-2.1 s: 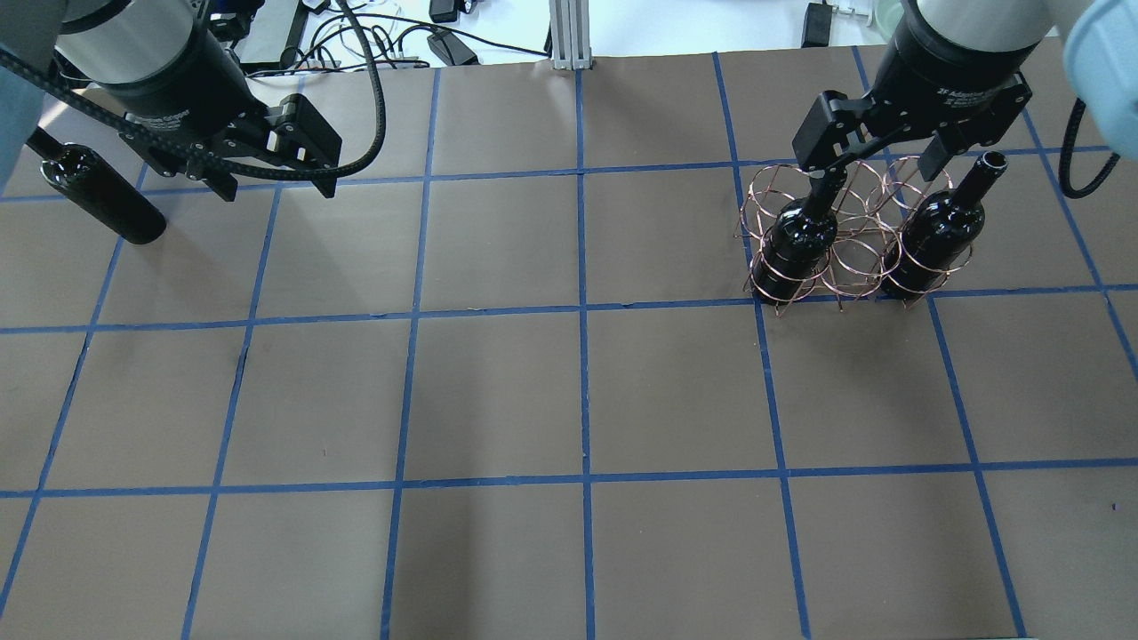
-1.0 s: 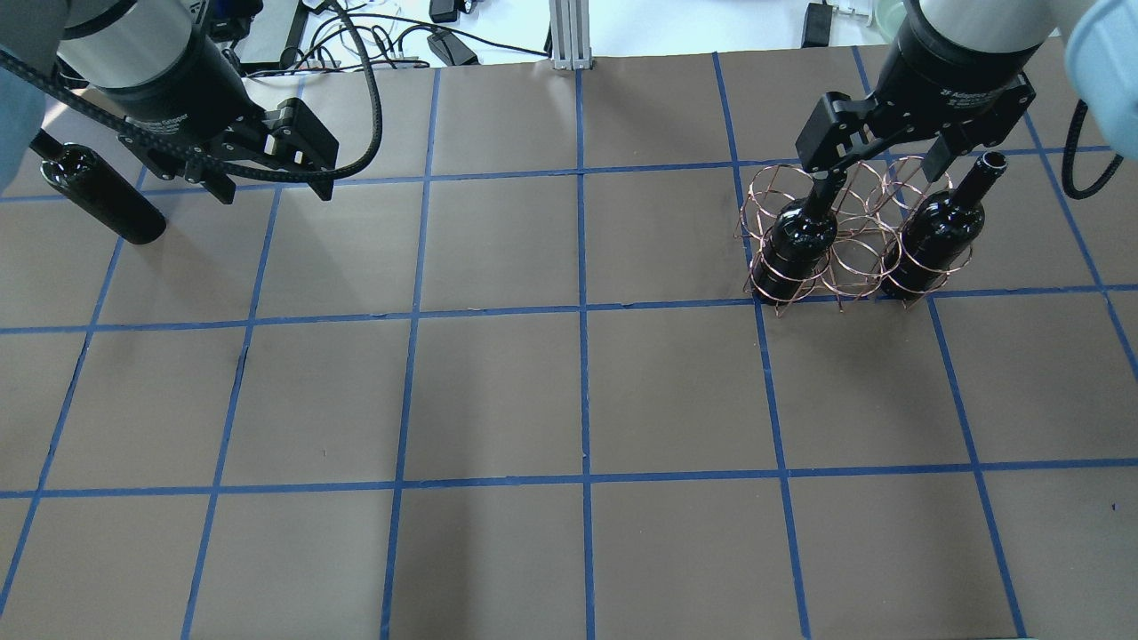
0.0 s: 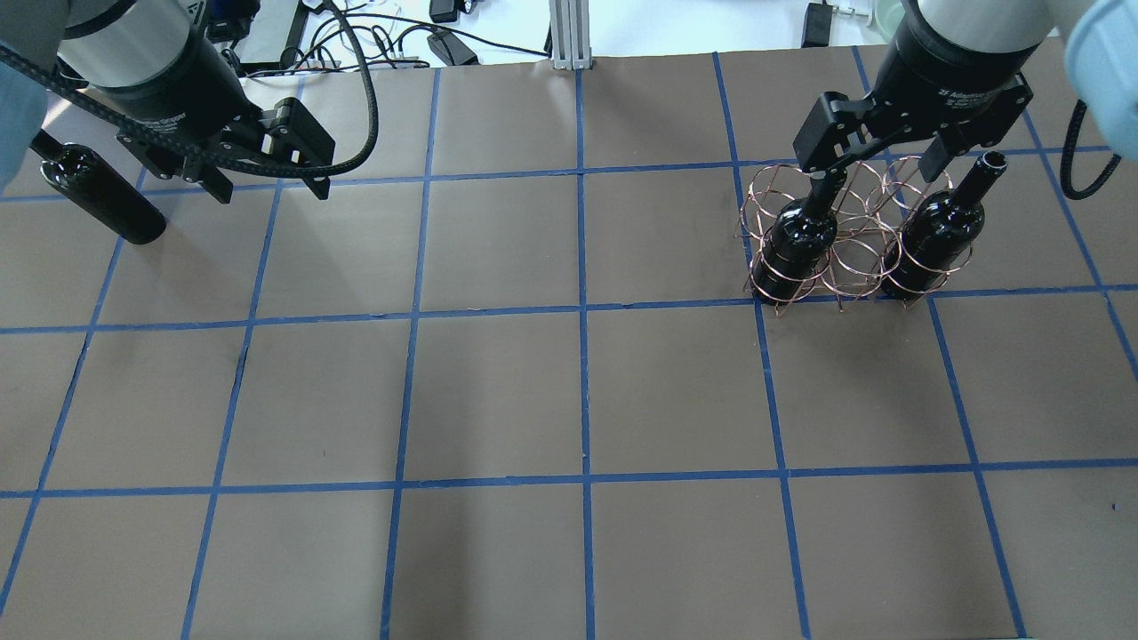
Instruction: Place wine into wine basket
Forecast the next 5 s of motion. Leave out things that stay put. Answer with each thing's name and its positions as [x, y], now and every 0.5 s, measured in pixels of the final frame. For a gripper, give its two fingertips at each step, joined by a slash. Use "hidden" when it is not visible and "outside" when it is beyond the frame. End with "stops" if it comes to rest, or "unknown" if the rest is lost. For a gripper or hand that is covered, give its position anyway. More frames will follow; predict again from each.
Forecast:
robot's left gripper: [233, 196]/[323, 193] [210, 189]/[298, 183] [135, 172]/[221, 165] [27, 133]/[112, 126] outside/[34, 111] outside/[28, 111] outside/[52, 113] outside/[61, 121] [11, 128]/[59, 126] [29, 135]/[54, 135] [22, 128]/[46, 128]

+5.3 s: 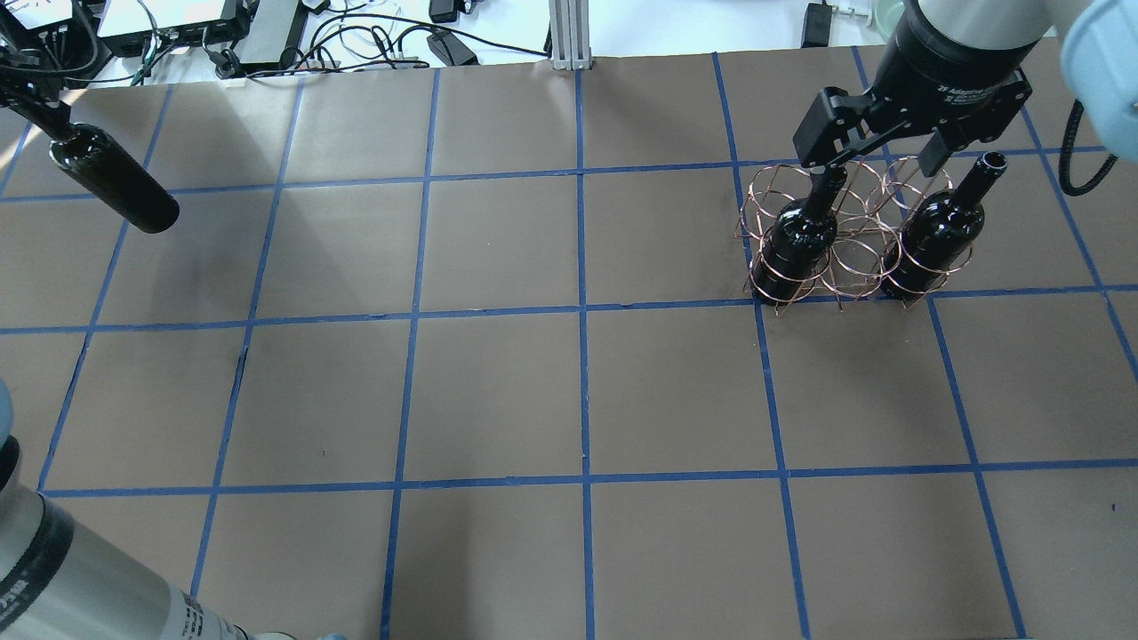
dark wine bottle: [107, 171] [214, 182] [289, 224] [360, 270] [406, 306] [414, 315] stops
robot's left gripper: [40, 114]/[65, 113] [155, 122]/[180, 118] [286, 175]/[313, 169] [350, 230]/[378, 225] [368, 259]/[395, 254] [378, 270]/[405, 264] [363, 258]/[410, 248] [301, 199]/[385, 181] [192, 149]/[281, 131] [124, 154]/[211, 128] [86, 187]/[174, 157]
robot's right gripper: [819, 182]/[921, 169] [819, 182]/[920, 169] [817, 182]/[919, 169] [816, 183]/[917, 170] [822, 181]/[923, 167] [817, 185]/[918, 172] [818, 184]/[920, 171] [819, 183]/[922, 170] [810, 187]/[913, 174] [709, 190]/[811, 186] [533, 235]/[623, 239]

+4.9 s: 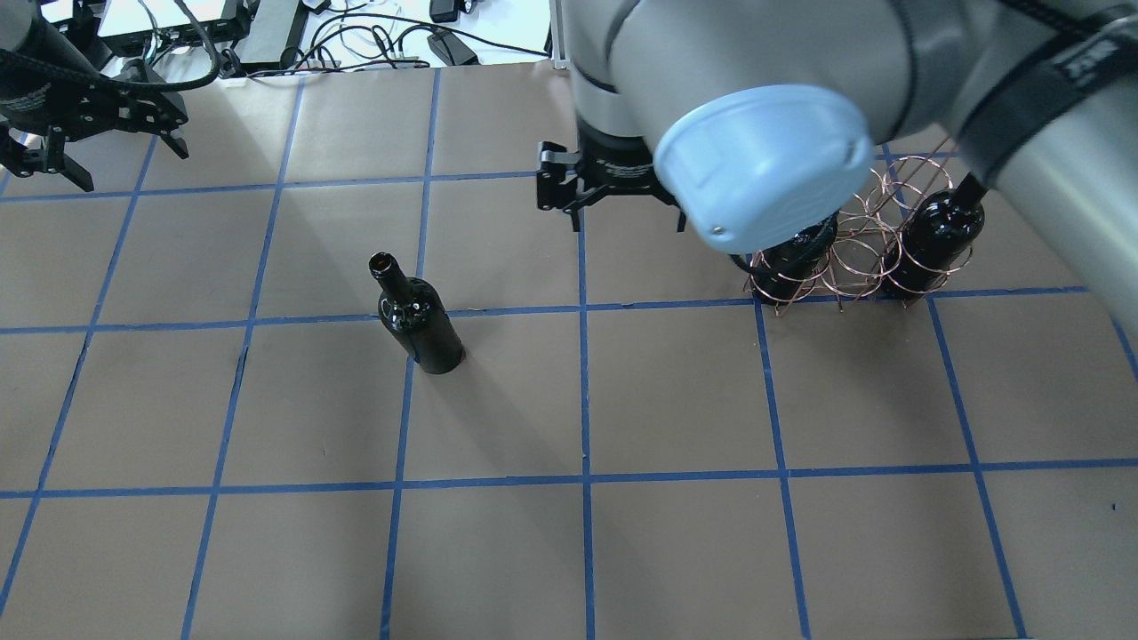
dark wine bottle: [418, 318] [418, 318] [418, 318] [418, 318] [418, 318] [418, 318] [418, 318] [418, 318] [413, 311] [421, 304] [555, 282]
robot's left gripper: [94, 182]/[182, 152] [66, 192]/[154, 162] [52, 198]/[140, 167] [55, 202]/[142, 171] [57, 203]/[144, 172] [60, 203]/[146, 172] [61, 203]/[147, 172] [63, 204]/[148, 173] [64, 204]/[149, 173] [64, 204]/[149, 173] [73, 202]/[158, 171]
robot's right gripper: [582, 222]/[677, 223] [447, 269]/[527, 281] [384, 283]/[461, 309] [348, 273]/[421, 305] [348, 271]/[421, 296] [360, 270]/[429, 289] [365, 271]/[424, 286] [376, 277]/[415, 287] [380, 282]/[408, 289] [395, 264]/[424, 271] [533, 227]/[565, 231]

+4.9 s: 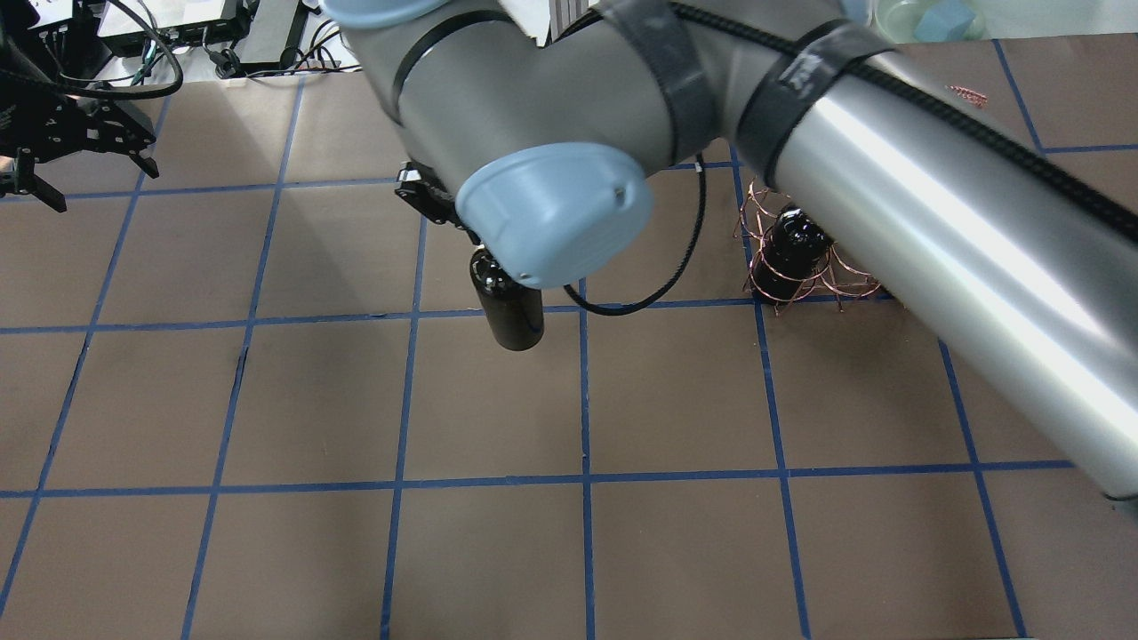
dark wine bottle: [503, 290] [689, 263] [817, 233] [871, 226] [924, 205] [915, 188] [903, 186] [897, 187] [894, 192] [892, 198] [886, 211]
robot's left gripper: [67, 203]/[152, 172] [128, 188]/[212, 161] [194, 177]/[281, 159] [222, 179]/[310, 165] stops
robot's right gripper: [479, 237]/[511, 242] [673, 203]/[709, 206] [820, 165]/[859, 168] [907, 156]/[947, 156] [954, 132]/[992, 131] [944, 121]/[980, 119] [932, 119]/[967, 117] [922, 125]/[955, 122] [919, 130]/[951, 127] [920, 133]/[952, 128] [905, 150]/[935, 145]

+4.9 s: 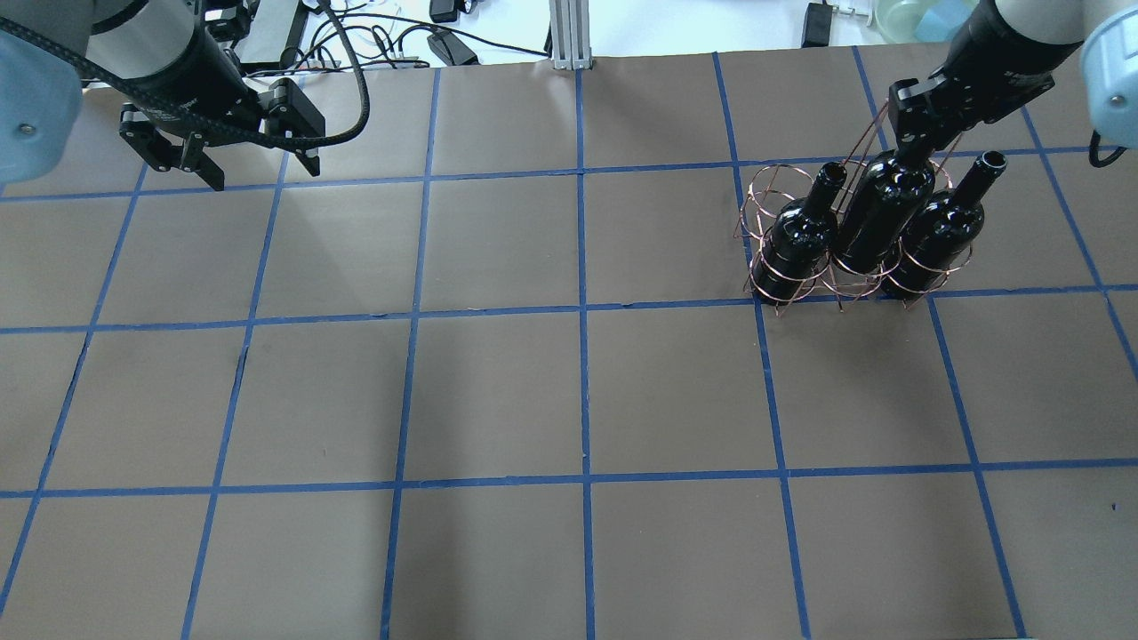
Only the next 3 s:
dark wine bottle: [887, 206] [882, 224] [880, 235] [877, 243] stops
robot's right gripper: [907, 144]/[938, 139] [908, 165]/[937, 161] [906, 183]/[934, 179] [900, 197]/[928, 194] [892, 173]/[961, 171] [843, 151]/[945, 157] [787, 176]/[896, 177]

